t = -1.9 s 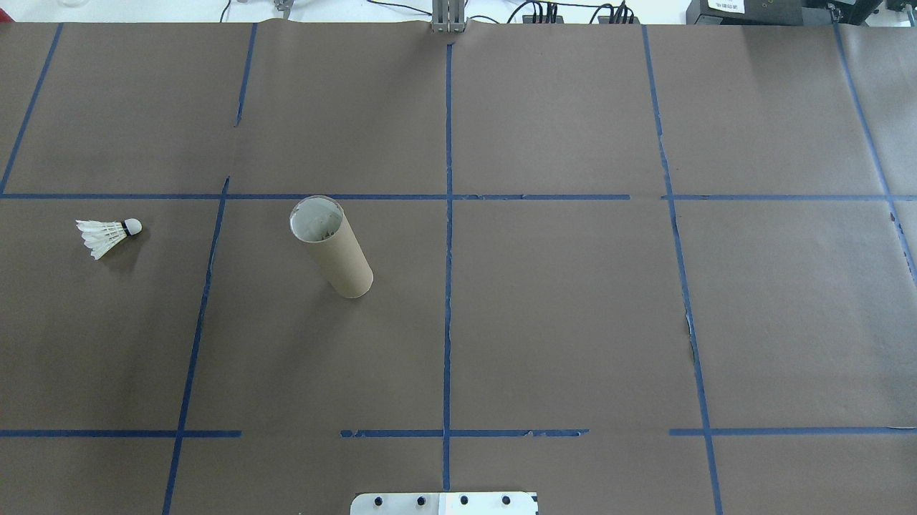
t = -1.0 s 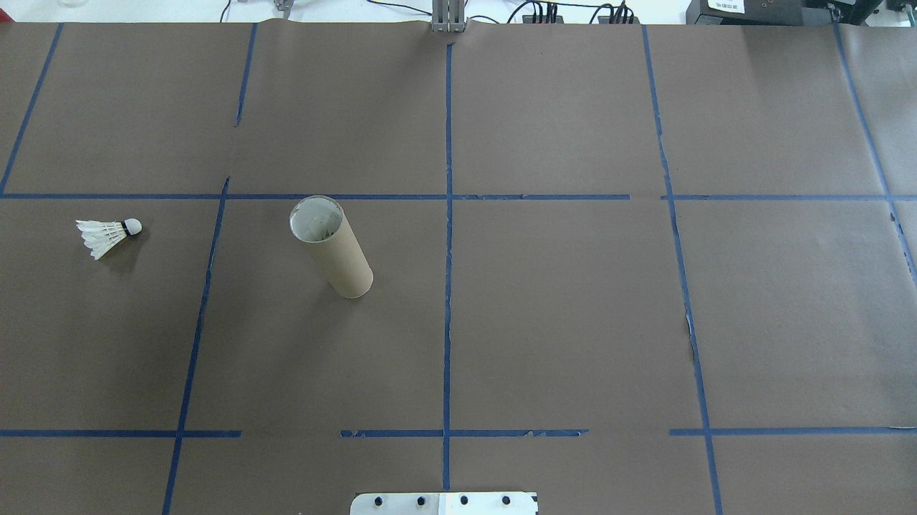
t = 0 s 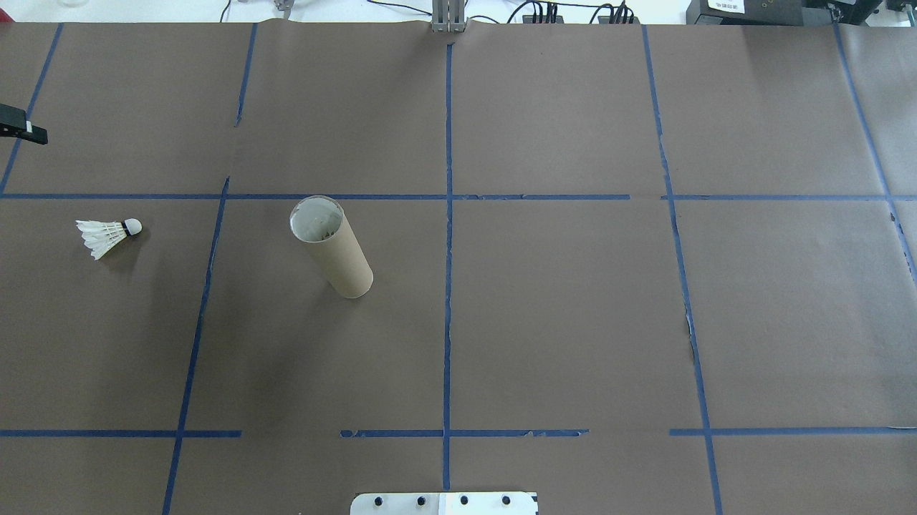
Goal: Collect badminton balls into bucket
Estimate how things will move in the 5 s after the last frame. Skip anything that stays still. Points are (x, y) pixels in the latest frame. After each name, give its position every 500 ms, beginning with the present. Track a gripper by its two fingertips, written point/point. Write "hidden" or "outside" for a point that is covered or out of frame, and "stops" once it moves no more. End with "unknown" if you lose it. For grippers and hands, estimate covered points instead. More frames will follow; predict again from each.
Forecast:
white badminton shuttlecock: (107, 236) (107, 236) (107, 236) (107, 236) (107, 236) (107, 236) (108, 239) (105, 242) (95, 218) (87, 180) (106, 137)
black robot gripper: (46, 137)/(0, 154) (64, 177)/(21, 196) (62, 202)/(25, 227) (73, 213)/(42, 245) (102, 215)/(74, 248) (118, 218)/(88, 246) (118, 227)/(97, 241) (114, 232)/(105, 236) (103, 208)/(95, 212) (96, 170)/(88, 175) (119, 125)/(112, 131)

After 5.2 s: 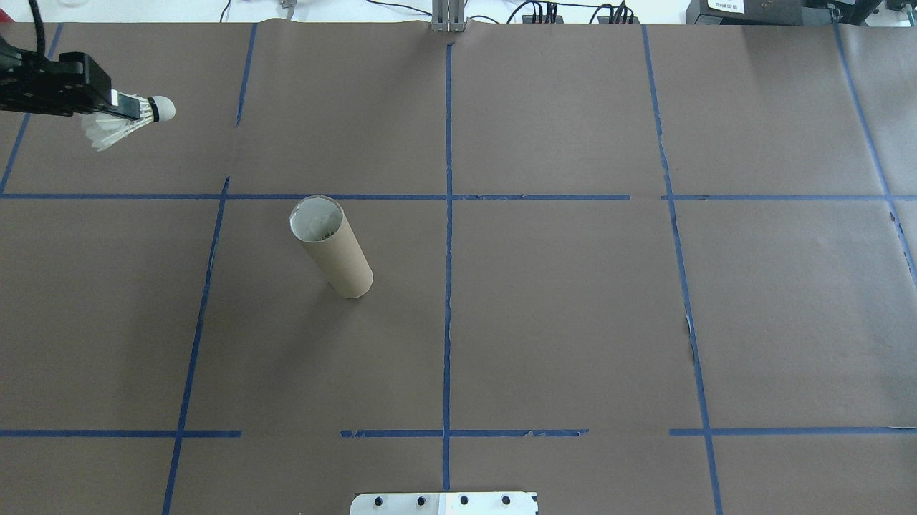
white badminton shuttlecock: (125, 119) (209, 146) (269, 171) hidden hidden hidden hidden hidden (315, 219) stops
black robot gripper: (140, 106)/(133, 113) (242, 134)/(234, 141) (304, 167)/(294, 174) (328, 194)/(318, 200) (332, 213)/(322, 219) (332, 216)/(318, 224) (337, 216)/(309, 225) (334, 198)/(284, 197) (279, 144)/(230, 132) (165, 72)/(146, 54) (39, 64)/(20, 47)

